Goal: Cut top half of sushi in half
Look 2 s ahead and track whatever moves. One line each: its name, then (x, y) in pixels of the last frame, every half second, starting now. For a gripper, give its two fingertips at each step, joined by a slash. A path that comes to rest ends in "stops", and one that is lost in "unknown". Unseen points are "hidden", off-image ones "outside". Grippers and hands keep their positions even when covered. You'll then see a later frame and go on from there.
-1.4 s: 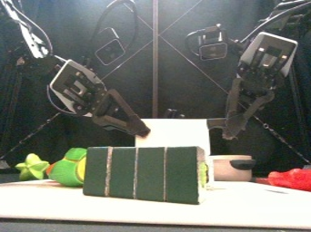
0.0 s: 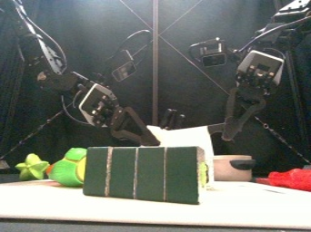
white toy cleaver with dark handle: (179, 146) (179, 150) (178, 165) stops
left gripper: (159, 144)/(155, 146) (158, 148)/(155, 150) (153, 164)/(150, 165) stops
right gripper: (225, 140)/(229, 139) (226, 145)/(230, 144) (229, 167)/(233, 165) stops

